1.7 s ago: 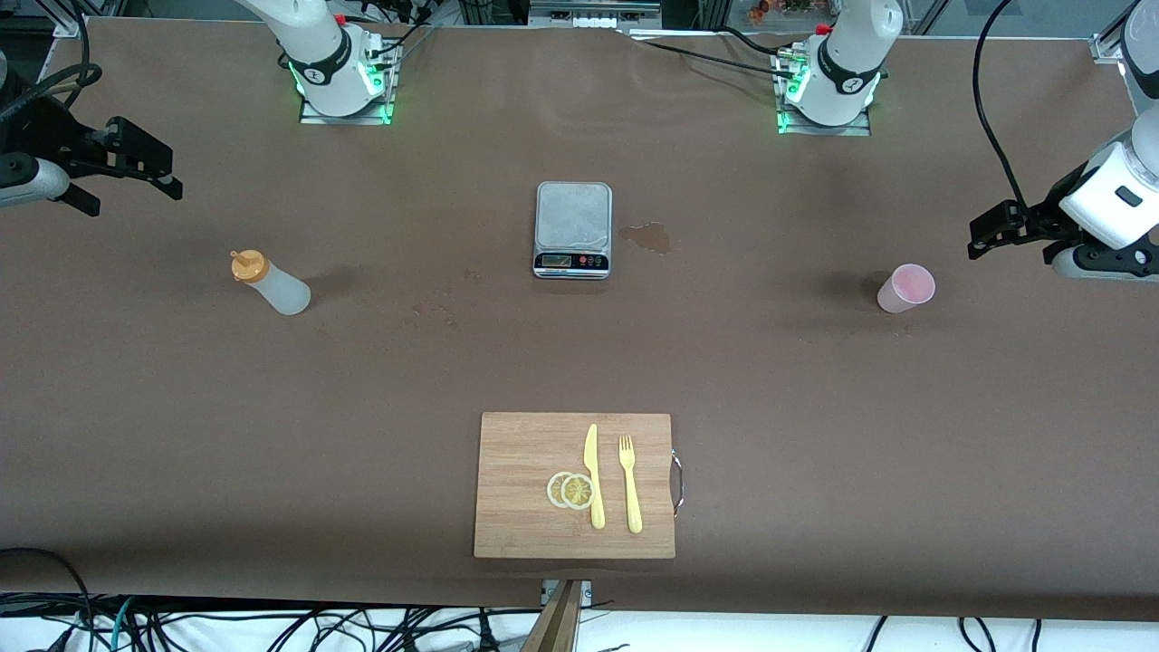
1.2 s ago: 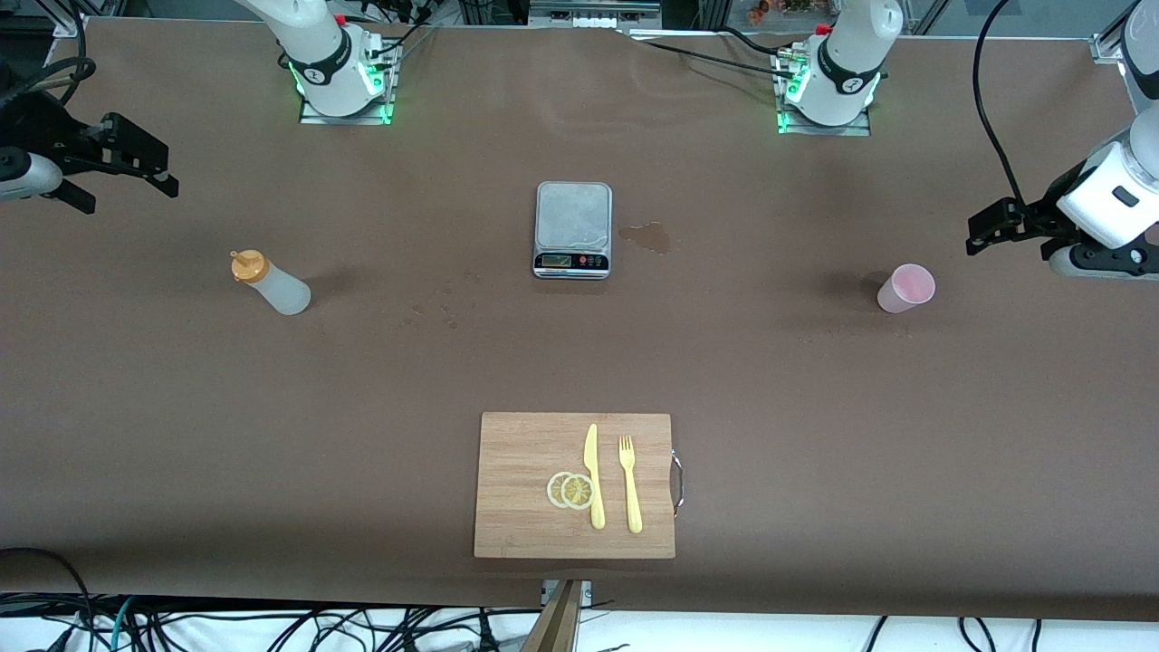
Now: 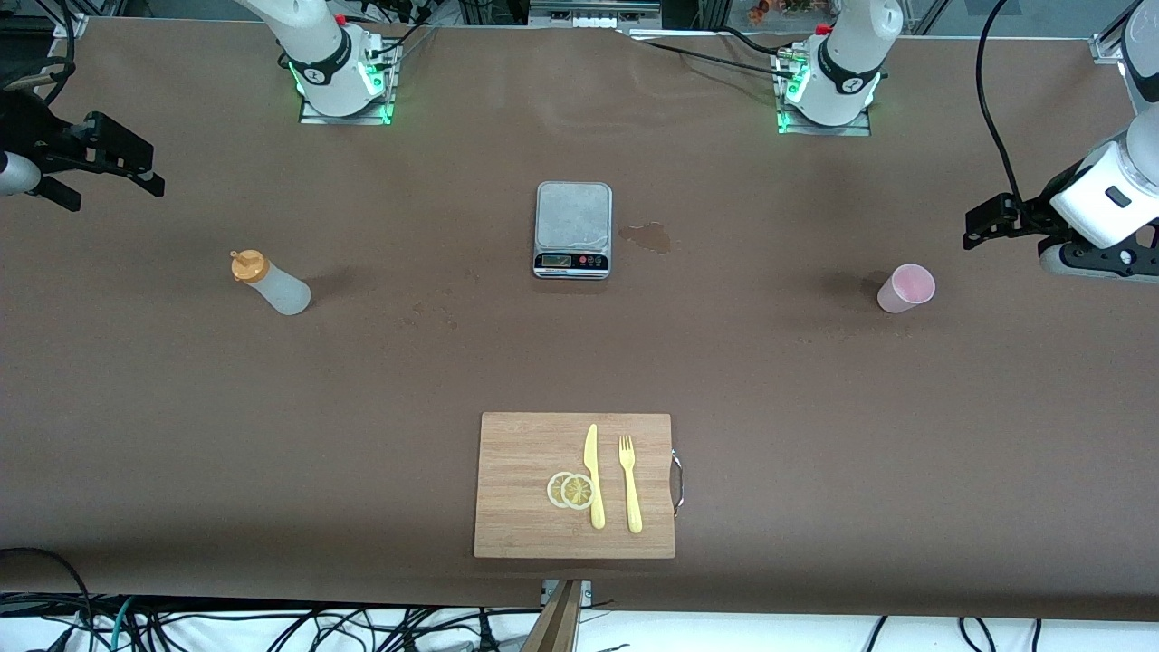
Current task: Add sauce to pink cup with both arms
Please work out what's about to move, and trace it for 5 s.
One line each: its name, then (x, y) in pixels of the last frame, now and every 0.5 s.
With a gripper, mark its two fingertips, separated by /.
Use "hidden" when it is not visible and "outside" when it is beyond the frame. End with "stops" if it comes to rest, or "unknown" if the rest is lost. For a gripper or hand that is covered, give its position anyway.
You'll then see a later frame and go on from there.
pink cup: (905, 288) (905, 288) (905, 288) (905, 288) (905, 288) (905, 288) (904, 288) (859, 270) (730, 236) (641, 216) (618, 211)
robot's left gripper: (968, 242)/(1036, 249) (968, 238)/(1036, 244) (977, 239)/(1044, 244) (983, 269)/(1043, 275) (927, 283)/(978, 288) (916, 277)/(950, 280) (925, 284)/(927, 284) (897, 270)/(899, 270) (744, 225)/(746, 224) (622, 204)/(624, 204) (596, 190)/(597, 189)
robot's right gripper: (80, 204)/(158, 191) (85, 195)/(161, 182) (73, 184)/(151, 171) (78, 180)/(155, 167) (78, 180)/(155, 166) (82, 181)/(158, 167) (89, 182)/(166, 168) (90, 182)/(166, 167) (90, 182)/(167, 167) (104, 182)/(180, 166) (108, 184)/(184, 168)

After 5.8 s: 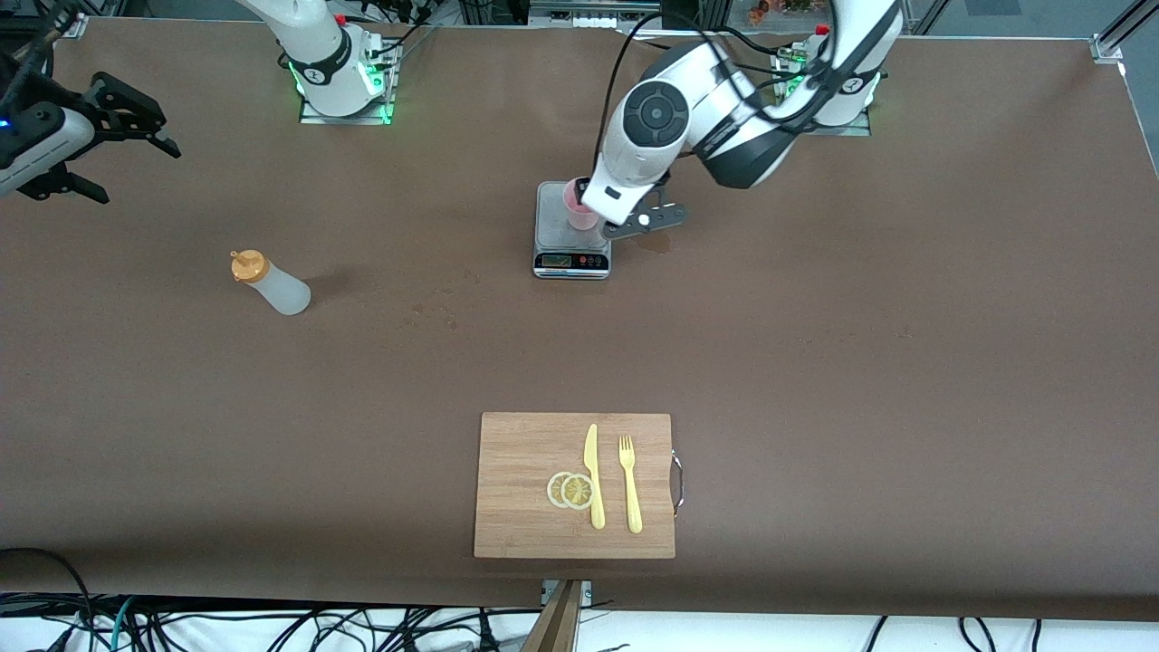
robot's left gripper: (594, 198)/(636, 188) (709, 221)/(771, 212) (872, 239)/(942, 242) (924, 225)/(996, 231) (934, 228)/(1006, 232) stops
robot's right gripper: (108, 195)/(175, 154) (108, 233)/(143, 170) (141, 268)/(146, 204) (180, 300)/(175, 244) (230, 318)/(225, 270) (260, 315)/(253, 271) (276, 304)/(267, 261) (296, 293)/(284, 251) (306, 278)/(300, 257) (307, 280)/(302, 265) (323, 301)/(318, 287)

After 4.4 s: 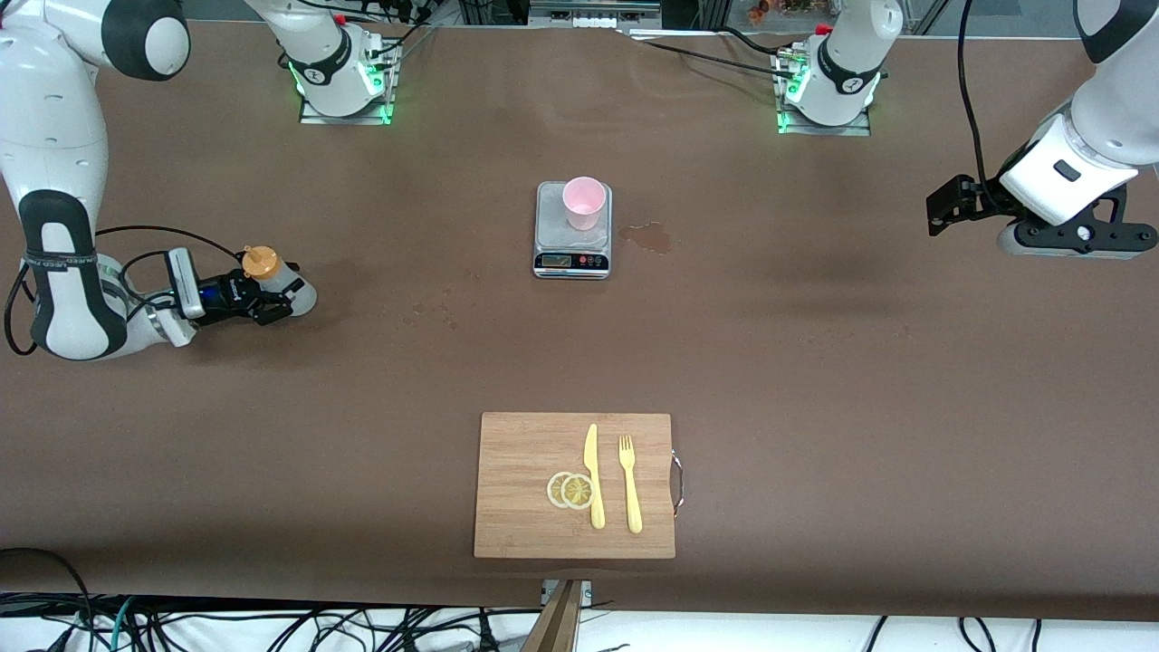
sauce bottle with orange cap: (282, 283) (288, 296) (327, 284) (375, 256) (419, 234) (463, 212) (483, 194) (499, 184) (507, 179) (508, 180) (485, 183)
robot's right gripper: (307, 280)/(302, 265) (319, 298)/(315, 284) (354, 293)/(350, 278) (399, 267)/(397, 252) (444, 248)/(443, 233) (468, 229)/(469, 215) (486, 210)/(488, 196) (494, 201)/(496, 188) stops

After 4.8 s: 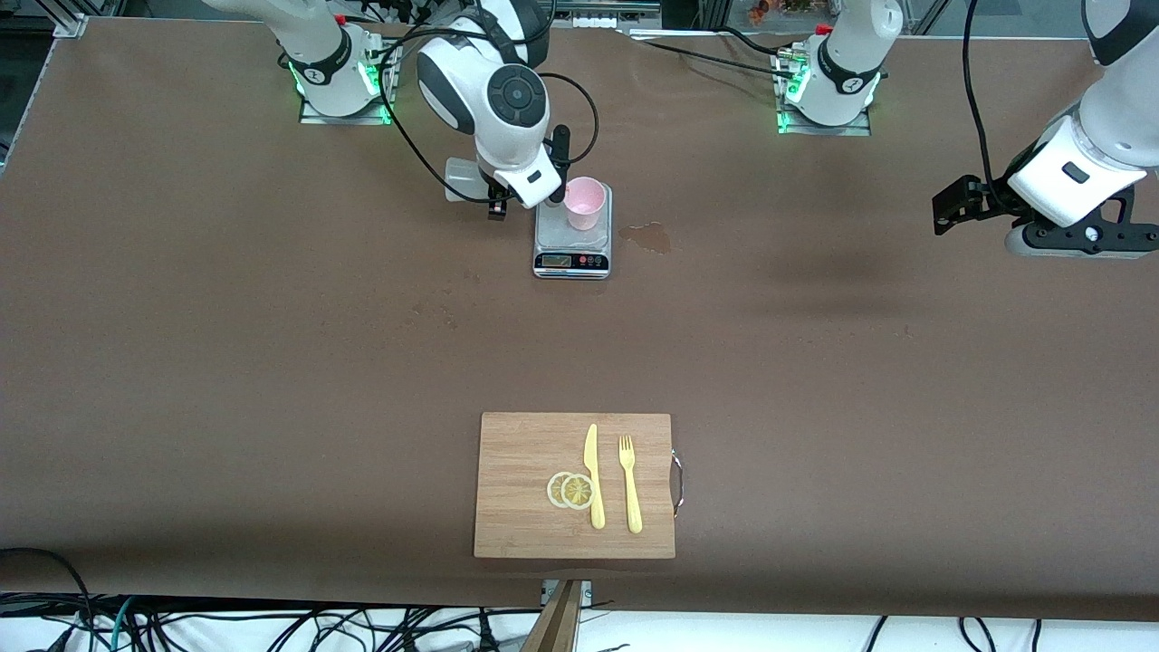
sauce bottle with orange cap: (502, 183) (459, 184) (406, 189) (300, 235) (274, 269) (303, 277) (321, 274) stops
robot's right gripper: (496, 201)/(497, 188) (494, 187)/(495, 172) (416, 211)/(415, 195) (304, 246)/(300, 230) (303, 278)/(301, 266) (331, 279)/(330, 266) (346, 271)/(344, 259) (343, 282)/(339, 255) (301, 294)/(293, 250) (239, 296)/(231, 249) (148, 293)/(151, 233)

